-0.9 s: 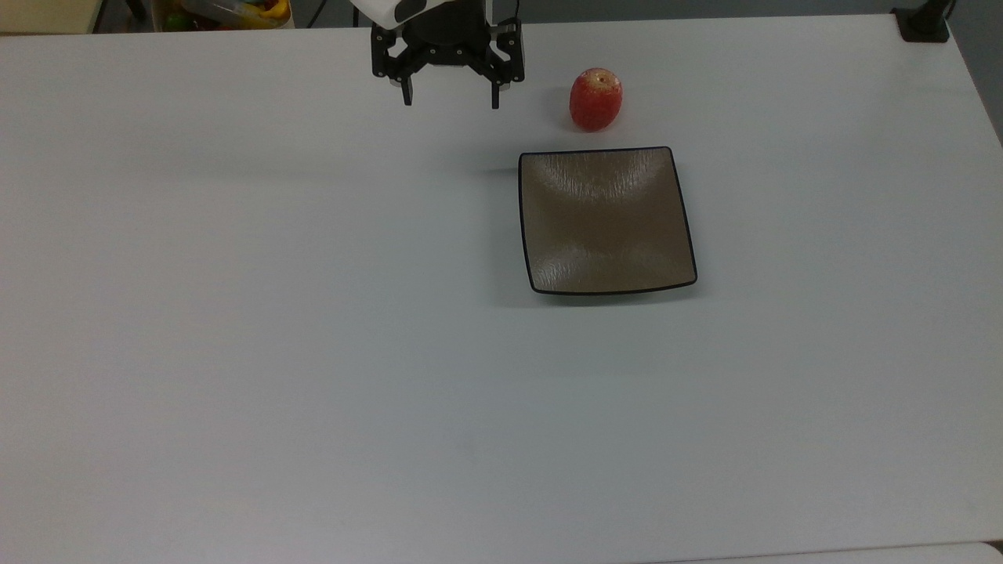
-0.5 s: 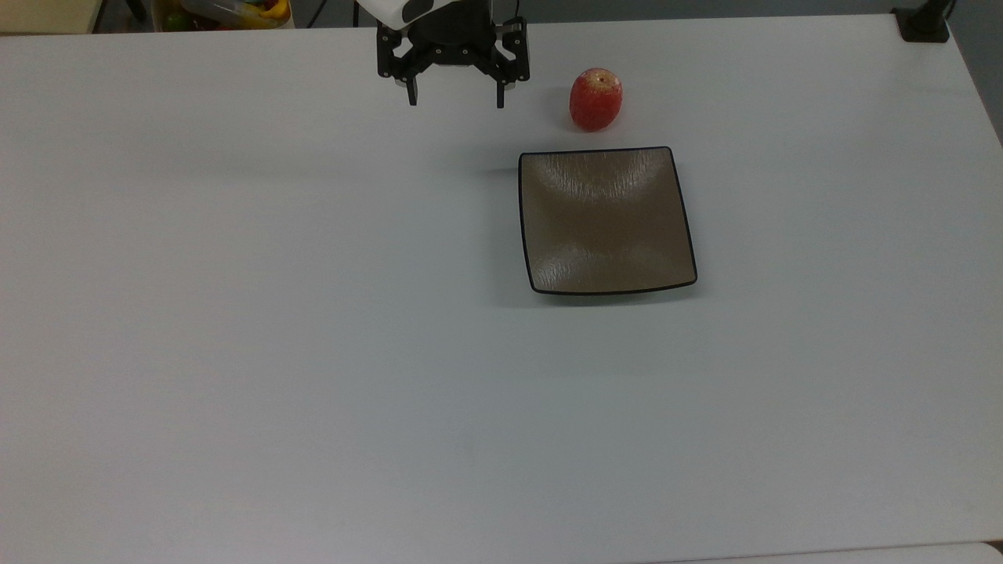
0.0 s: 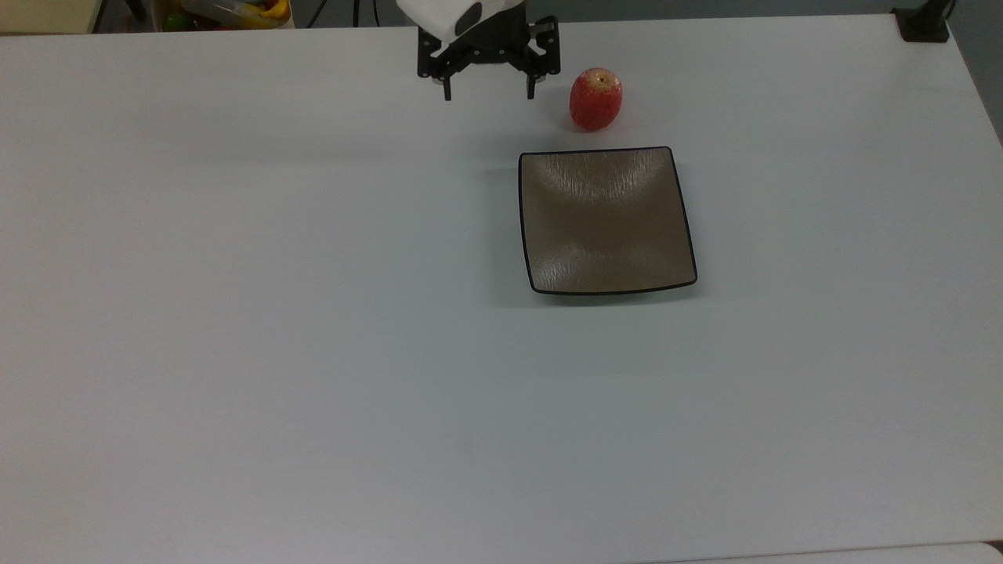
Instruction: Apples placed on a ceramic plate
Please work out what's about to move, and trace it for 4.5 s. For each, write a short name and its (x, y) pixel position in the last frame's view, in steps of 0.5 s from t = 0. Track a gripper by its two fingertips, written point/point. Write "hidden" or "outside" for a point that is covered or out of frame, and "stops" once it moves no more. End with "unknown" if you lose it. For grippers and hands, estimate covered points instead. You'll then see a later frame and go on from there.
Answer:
red apple: (596, 99) (596, 99) (596, 99) (596, 99) (603, 99) (593, 122) (611, 232) (596, 192) (602, 205) (600, 208)
gripper: (452, 96)/(527, 94) (540, 59)/(606, 48) (573, 74)/(631, 60) (573, 100)/(623, 86) (584, 101)/(626, 90) (564, 112)/(614, 105) (549, 141)/(614, 135) (549, 140)/(614, 136) (499, 129)/(573, 129) (410, 111)/(487, 115)

